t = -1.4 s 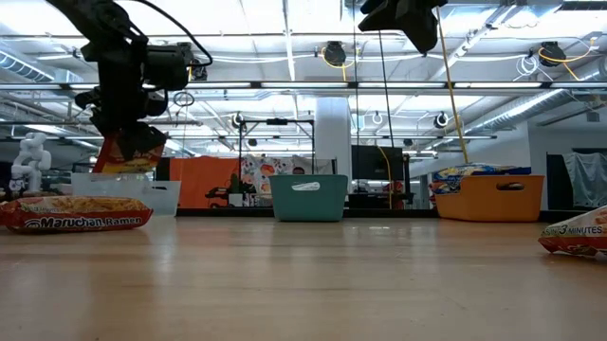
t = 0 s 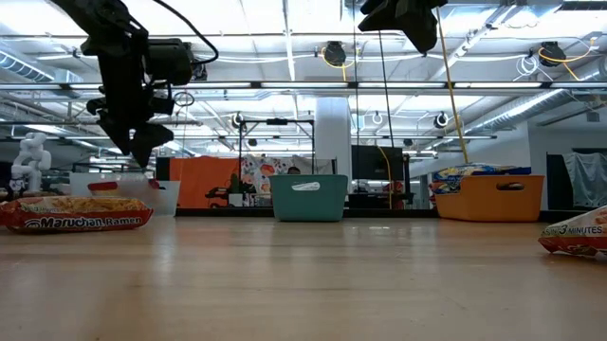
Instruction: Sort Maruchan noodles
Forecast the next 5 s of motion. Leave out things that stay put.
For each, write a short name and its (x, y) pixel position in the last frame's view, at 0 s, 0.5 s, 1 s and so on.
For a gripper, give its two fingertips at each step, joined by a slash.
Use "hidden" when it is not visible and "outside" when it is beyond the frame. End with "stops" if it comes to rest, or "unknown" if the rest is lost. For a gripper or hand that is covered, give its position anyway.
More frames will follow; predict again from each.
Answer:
red and yellow ramen packet: (122, 191) (122, 191) (122, 191) (121, 191) (119, 192) (116, 190) (108, 184) hidden hidden hidden hidden
translucent white basket: (125, 196) (125, 196) (125, 196) (125, 196) (122, 193) (120, 190) (116, 180) (127, 196) stops
robot's left gripper: (128, 155)/(145, 166) (143, 160)/(159, 169) (166, 165)/(180, 173) (150, 183)/(161, 189) (141, 181)/(151, 189) (144, 183)/(148, 186) (137, 160)/(141, 163) (137, 162)/(146, 165) (142, 163)/(152, 166) (155, 155)/(165, 154) (182, 129)/(193, 119)
robot's right gripper: (364, 27)/(367, 14) (365, 18)/(369, 7) outside outside outside outside outside outside outside outside (413, 1)/(410, 29)

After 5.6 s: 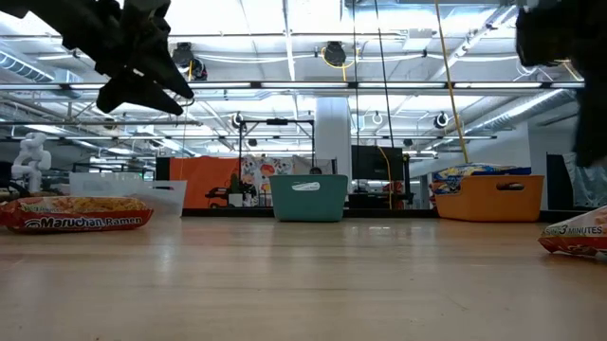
Maruchan roast beef ramen packet: (603, 231) (603, 222) (605, 229) (605, 232) (599, 230) (578, 224) (485, 215) (453, 214) stops
robot's left gripper: (183, 112)/(192, 96) (179, 111)/(188, 94) (181, 133)/(191, 118) (186, 128)/(196, 113) stops
robot's right gripper: (571, 139)/(574, 151) outside outside outside outside (542, 178)/(542, 178) (416, 132)/(416, 133) (457, 138)/(453, 158) (512, 148)/(498, 168) (545, 162)/(527, 178) (572, 221)/(543, 229)

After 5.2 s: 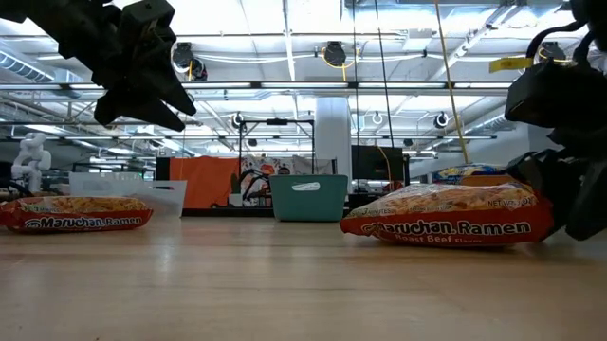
Maruchan roast beef ramen packet: (450, 215) (443, 213) (446, 214) (446, 214) (441, 212) (432, 202) (408, 179) (399, 162) (391, 144) (361, 107) (322, 90)
robot's left gripper: (185, 128)/(195, 113) (184, 129)/(194, 114) (183, 130)/(193, 115) (183, 130)/(193, 115) (183, 130)/(193, 115) (182, 129)/(193, 114) (201, 110)/(209, 94) (235, 56)/(231, 36) (244, 66)/(234, 37) (247, 15)/outside outside
robot's right gripper: (575, 226)/(539, 232) (555, 202)/(519, 210) (556, 204)/(533, 217) (565, 201)/(539, 221) (543, 180)/(527, 205) (524, 189)/(519, 196) (462, 139)/(462, 139) (409, 105)/(409, 105) (391, 88)/(391, 88) (374, 35)/(374, 35) (328, 5)/(328, 5)

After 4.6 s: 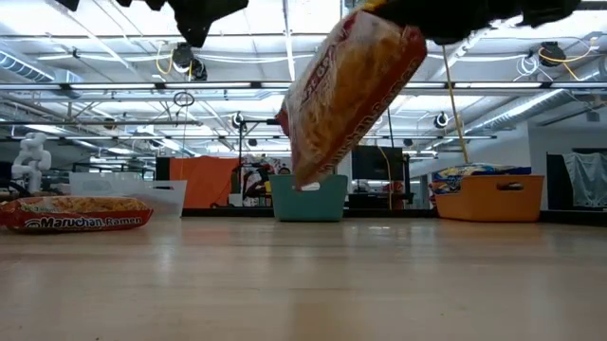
Maruchan roast beef ramen packet: (348, 94) (316, 89) (321, 80) (324, 76) (328, 78) (331, 83) (334, 89) (338, 99) (302, 74) (242, 209) (263, 213)
robot's left gripper: (247, 3)/outside (285, 3)/outside (291, 41)/outside (300, 51)/outside (302, 101)/(243, 38) (316, 104)/(279, 61) (309, 99)/(285, 78) (310, 109)/(289, 90) (286, 65)/(267, 41) (250, 45)/(230, 27) (241, 104)/(230, 90)
robot's right gripper: (367, 25)/(367, 25) (330, 5)/(330, 5) outside outside outside outside (331, 7)/(331, 7) (333, 34)/(327, 34) (368, 37)/(360, 32) outside outside

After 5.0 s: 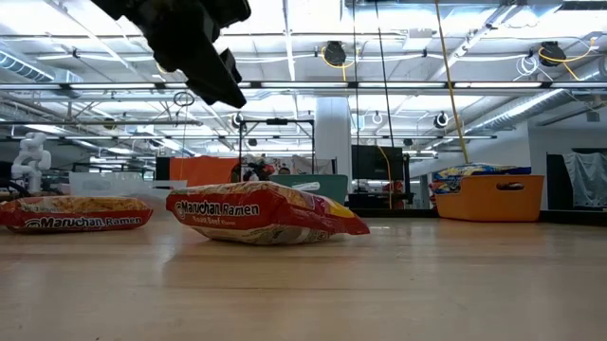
Maruchan roast beef ramen packet: (263, 213) (263, 213) (263, 213) (268, 213) (271, 213) (272, 211) (268, 203) (234, 155) (206, 145) (182, 149) (157, 152)
robot's left gripper: (241, 104)/(230, 90) (228, 122)/(220, 105) (181, 192)/(172, 181) (186, 192)/(175, 187) (205, 229)/(190, 234) (206, 229)/(203, 229) (218, 209)/(218, 209) (229, 123)/(229, 124) (199, 118)/(199, 118) (189, 117)/(189, 117) (147, 122)/(147, 122)
robot's right gripper: outside (350, 52)/(349, 66) (343, 63)/(341, 77) (347, 57)/(343, 73) (359, 40)/(352, 61) (363, 43)/(356, 63) (373, 28)/(361, 52) (374, 7)/(362, 28) (377, 21)/(367, 39) (392, 51)/(377, 60) (375, 70)/(364, 74)

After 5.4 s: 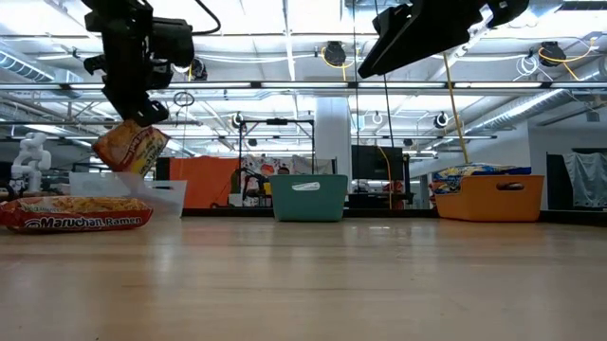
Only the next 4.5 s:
translucent white basket: (127, 196) (127, 196) (127, 196) (127, 196) (127, 196) (127, 196) (127, 196) (131, 196) (138, 196) (142, 196)
Maruchan roast beef ramen packet: (131, 152) (134, 156) (133, 167) (130, 182) (128, 186) (128, 187) (128, 187) (132, 187) (140, 187) (146, 188)
robot's left gripper: (130, 122)/(130, 122) (130, 127)/(131, 128) (129, 127)/(130, 128) (122, 120)/(133, 132) (121, 120)/(134, 133) (91, 141)/(111, 152) (73, 155)/(94, 166) (89, 163)/(110, 172) (105, 161)/(126, 169) (120, 165)/(139, 171)

